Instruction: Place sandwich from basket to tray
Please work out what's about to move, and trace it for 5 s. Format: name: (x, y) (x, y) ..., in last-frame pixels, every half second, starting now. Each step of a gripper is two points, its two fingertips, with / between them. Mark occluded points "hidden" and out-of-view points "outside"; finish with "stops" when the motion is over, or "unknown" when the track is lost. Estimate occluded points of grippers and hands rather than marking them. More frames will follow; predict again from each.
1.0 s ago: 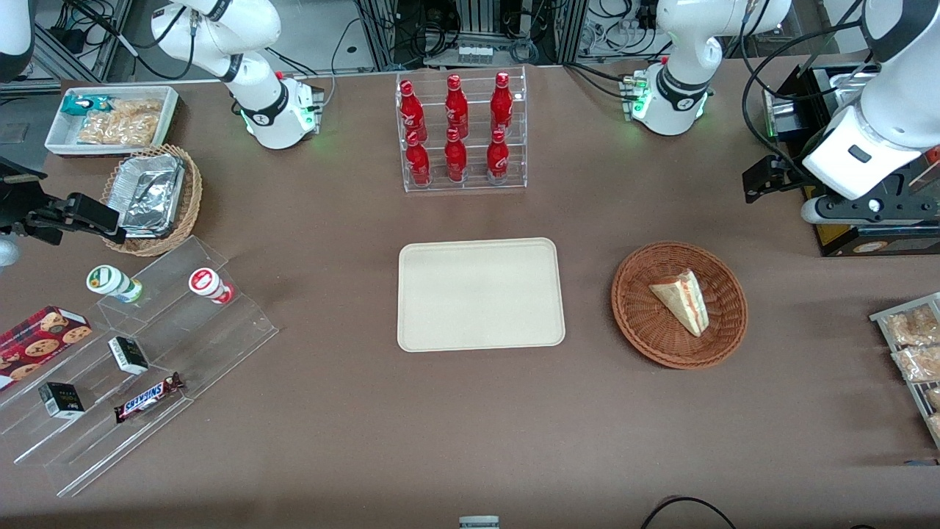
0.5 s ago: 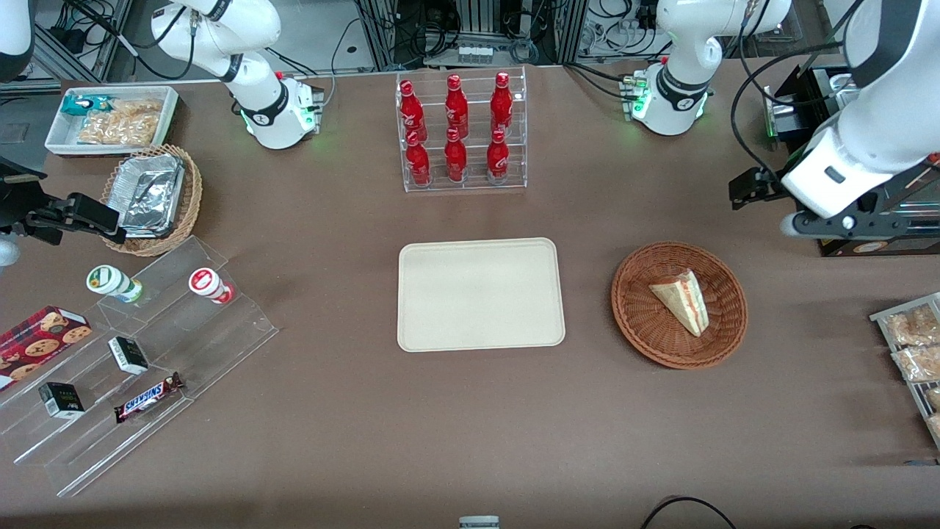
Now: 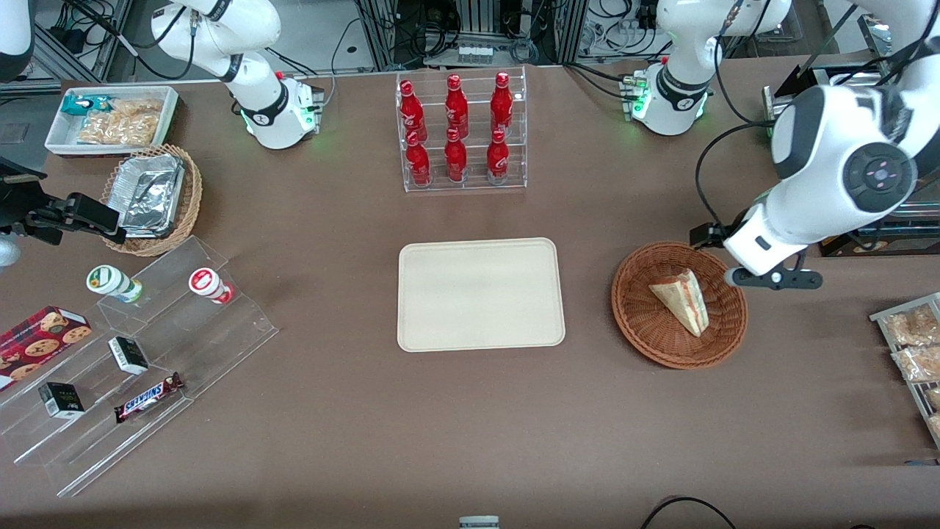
triangular sandwich: (681, 301) (681, 301) (681, 301) (682, 302) (683, 305) (667, 310) (594, 306) (524, 300) (483, 298) (472, 298) (472, 298)
gripper: (697, 246)/(747, 248) (672, 267)/(716, 268) (669, 282)/(706, 269) (665, 296)/(694, 275) (667, 300)/(684, 287) (665, 294)/(675, 292) (595, 285)/(602, 284) (515, 281)/(522, 279) (476, 280)/(482, 279) (467, 281)/(473, 280) (464, 283)/(478, 282)

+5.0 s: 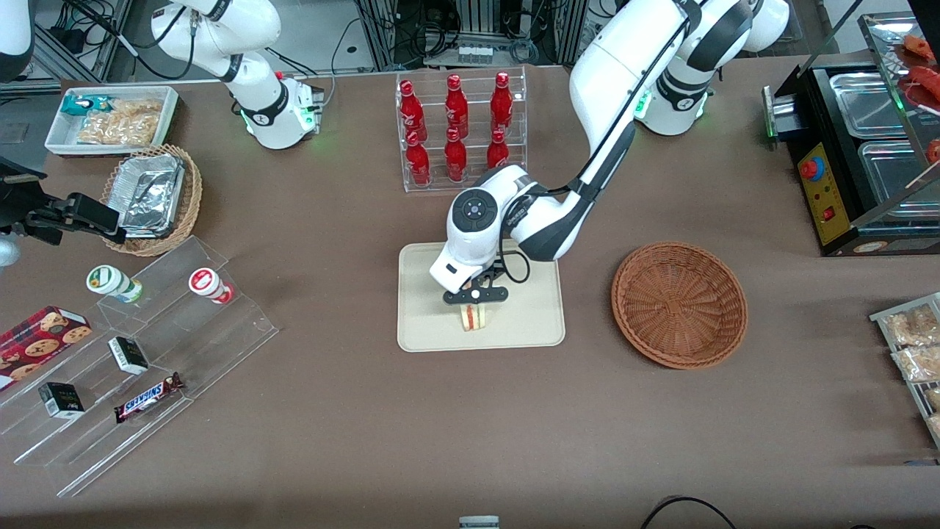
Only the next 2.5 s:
gripper: (462, 283)/(479, 282) (454, 270)/(497, 266) (512, 279)/(557, 266) (582, 294)/(629, 281) (652, 261)/(703, 254) (731, 216)/(788, 218)

